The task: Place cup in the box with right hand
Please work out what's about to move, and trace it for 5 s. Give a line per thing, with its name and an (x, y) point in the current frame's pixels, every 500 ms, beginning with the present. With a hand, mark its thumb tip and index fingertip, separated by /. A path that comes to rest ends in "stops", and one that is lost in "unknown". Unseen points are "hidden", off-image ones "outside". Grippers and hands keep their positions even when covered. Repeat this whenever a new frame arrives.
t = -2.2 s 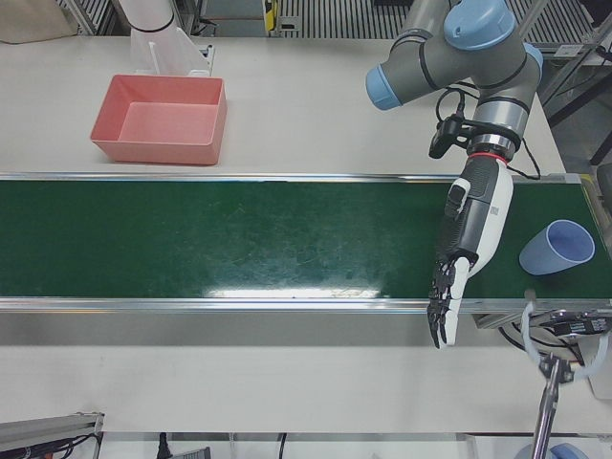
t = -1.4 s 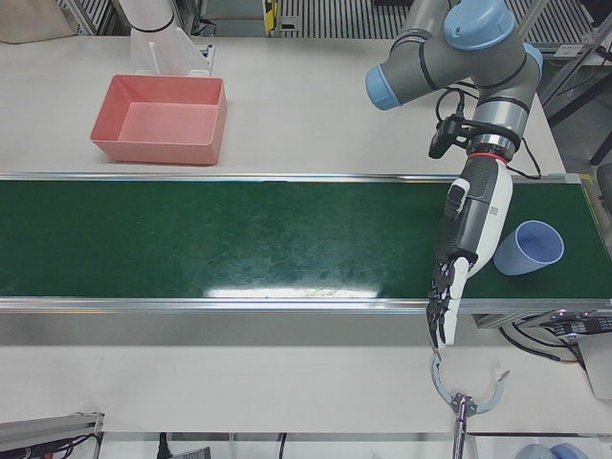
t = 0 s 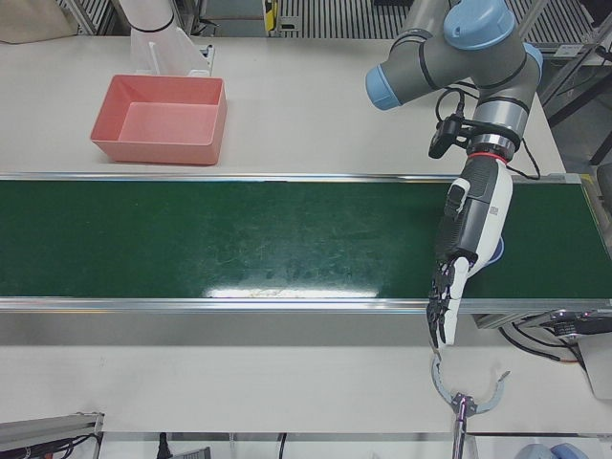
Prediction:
blue plastic cup: (472, 247) (452, 247) (433, 247) (413, 247) (392, 246) (372, 246) (352, 246) (330, 246) (309, 246) (290, 246) (270, 246)

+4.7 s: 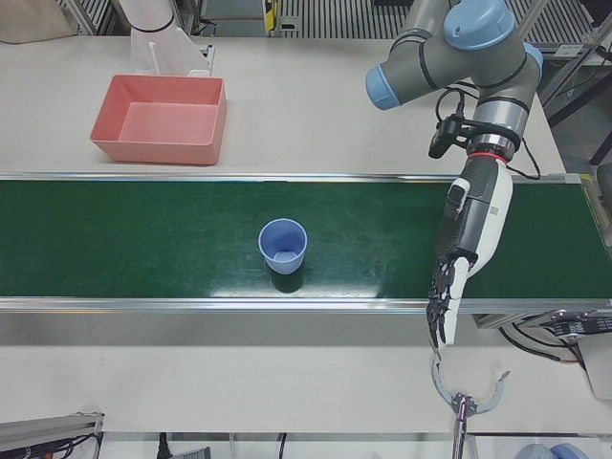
blue plastic cup: (283, 246) (262, 246) (241, 246) (221, 245) (201, 245) (180, 245) (159, 245) (139, 245) (119, 245) (99, 245) (79, 245)

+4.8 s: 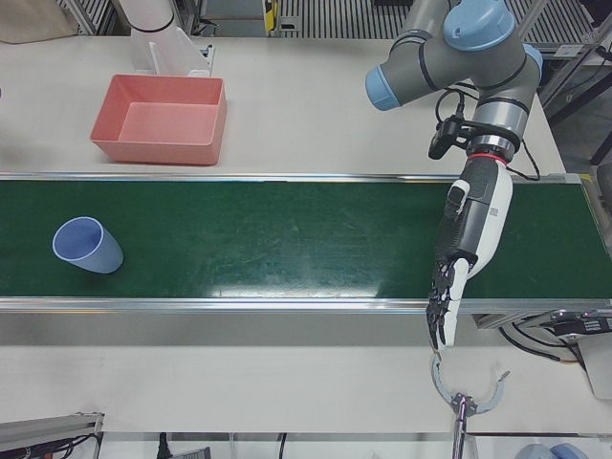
blue plastic cup: (87, 245) (68, 245) (49, 245) (29, 245) (12, 245) (2, 246) hidden hidden hidden hidden hidden

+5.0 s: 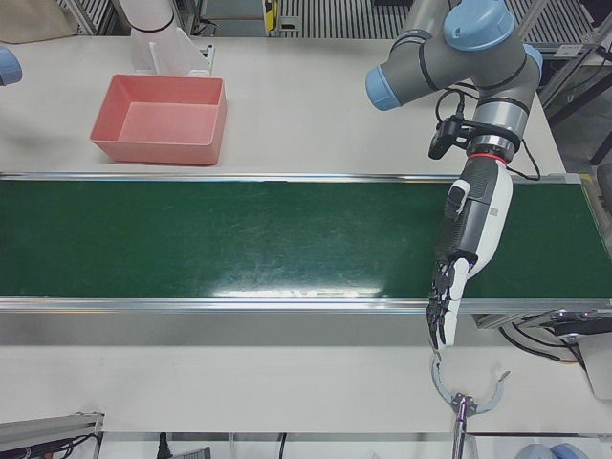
blue plastic cup: hidden hidden hidden (4, 67) (40, 64) (76, 61) (115, 66) (164, 93) (198, 112) stops
left robot hand: outside outside outside outside outside outside (82, 42)/(95, 78) (47, 55)/(44, 90) (23, 64)/(10, 98) outside outside

